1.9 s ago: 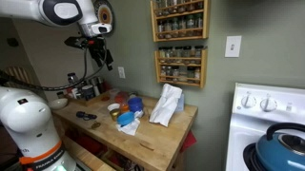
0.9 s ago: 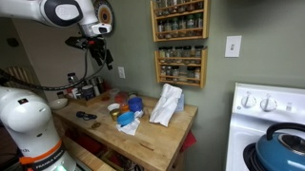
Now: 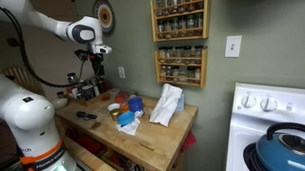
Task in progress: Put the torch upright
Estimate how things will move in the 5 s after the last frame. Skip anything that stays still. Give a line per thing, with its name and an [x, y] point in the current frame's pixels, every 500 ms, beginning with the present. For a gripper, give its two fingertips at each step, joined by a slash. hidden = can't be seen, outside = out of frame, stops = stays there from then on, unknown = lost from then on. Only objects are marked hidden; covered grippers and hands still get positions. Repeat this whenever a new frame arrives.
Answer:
dark blue torch: [86, 115] [86, 115] [86, 115] [86, 115] [86, 115] [86, 115] [86, 115] [86, 115] [90, 110] [90, 105] [92, 104]
gripper: [102, 81]/[97, 76] [96, 84]/[93, 79] [91, 98]/[93, 91] [90, 103]/[93, 96] [90, 111]/[94, 103] [88, 117]/[92, 108] [89, 119]/[94, 111] [92, 118]/[95, 114] [95, 112]/[98, 110] [95, 107]/[98, 105] [97, 107]/[100, 105]

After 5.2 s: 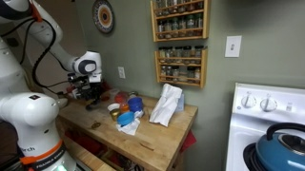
dark blue torch: [92, 104] [89, 100] [91, 102] [95, 104] [97, 106] [99, 107] stops
gripper: [96, 103]/[98, 101] [93, 98]/[96, 96] [95, 99]/[98, 97] [96, 98]/[99, 97] [96, 100]/[99, 98] [97, 100]/[101, 98] [99, 101]/[102, 99] [96, 101]/[103, 98] [94, 99]/[105, 94] [92, 89]/[102, 85] [93, 84]/[99, 80]

